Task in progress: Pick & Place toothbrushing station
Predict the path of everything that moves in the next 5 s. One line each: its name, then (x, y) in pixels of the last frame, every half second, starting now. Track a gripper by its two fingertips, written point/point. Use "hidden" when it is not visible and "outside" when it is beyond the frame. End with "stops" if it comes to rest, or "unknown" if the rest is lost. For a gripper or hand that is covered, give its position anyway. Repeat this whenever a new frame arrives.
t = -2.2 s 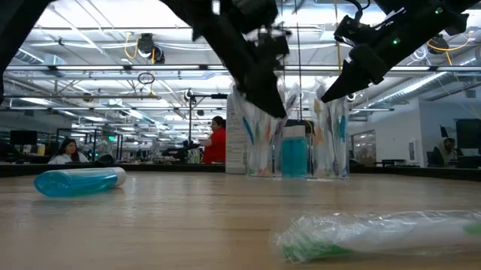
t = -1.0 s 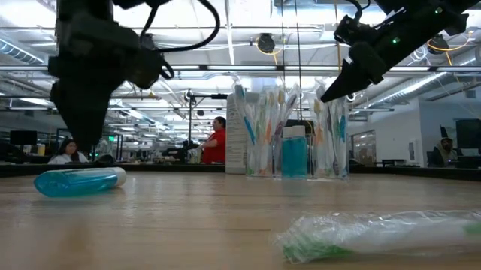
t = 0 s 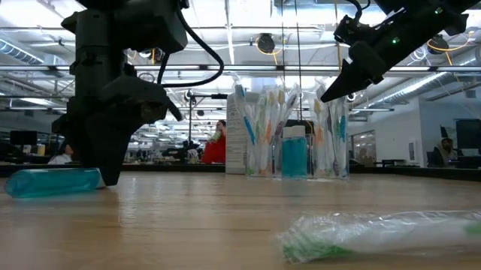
small blue mouthwash bottle: (56, 182) (170, 121) (270, 61) (288, 71) (302, 105) (297, 134) (298, 142) (298, 149) stops
robot's left gripper: (97, 191)/(109, 189) (132, 169)/(138, 166) (276, 41)/(279, 31) (289, 47)/(294, 42) (304, 77)/(311, 75) (299, 104)/(306, 104) (296, 110)/(303, 109) (292, 104)/(305, 103) (259, 47)/(267, 44) (203, 35)/(207, 32) (191, 59)/(194, 57)
robot's right gripper: (324, 99)/(324, 99) (324, 99)/(324, 99) (319, 93)/(319, 93) (316, 89)/(316, 89) (316, 89)/(316, 89) (316, 89)/(316, 89) (316, 89)/(316, 89) (316, 89)/(316, 89) (306, 76)/(306, 76) (274, 58)/(274, 58) (364, 24)/(348, 39)

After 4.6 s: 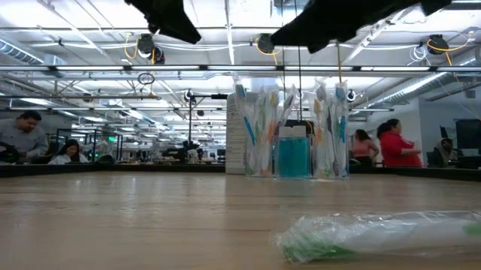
green toothbrush in plastic wrapper: (402, 235) (402, 235) (402, 235) (414, 233) (426, 225) (371, 153) (307, 58) (323, 81) (334, 108) (333, 116) (332, 124)
robot's left gripper: (198, 40)/(202, 37) (193, 57)/(196, 54) (201, 43)/(205, 39) (202, 41)/(207, 36) (203, 39)/(207, 34) (204, 35)/(208, 32) (204, 36)/(208, 33) (201, 41)/(206, 38) (197, 45)/(203, 42) (196, 47)/(202, 44) (196, 48)/(202, 46)
robot's right gripper: (275, 42)/(275, 42) (402, 17)/(375, 40) outside outside outside (454, 158)/(447, 155) (341, 68)/(339, 66) (352, 71)/(350, 69) (365, 82)/(363, 81) (355, 97)/(354, 96) (331, 98)/(327, 94)

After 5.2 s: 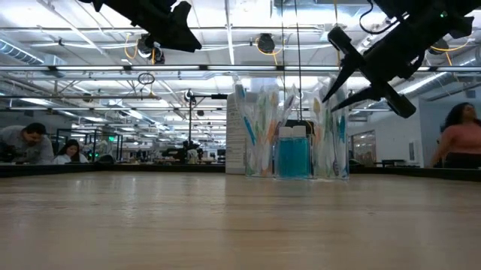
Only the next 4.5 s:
robot's left gripper: (195, 49)/(201, 47) (194, 53)/(200, 51) (200, 51)/(204, 47) (200, 61)/(204, 57) (191, 35)/(194, 29) (137, 6)/outside (111, 9)/(107, 3) (123, 39)/(118, 34) (126, 58)/(121, 52) (126, 65)/(121, 60)
robot's right gripper: (332, 108)/(325, 101) (333, 108)/(327, 101) (342, 107)/(337, 101) (338, 103)/(335, 97) outside/(324, 0) outside/(379, 5) (409, 14)/(397, 22) (410, 27)/(399, 34) (409, 35)/(398, 42) (409, 36)/(398, 42)

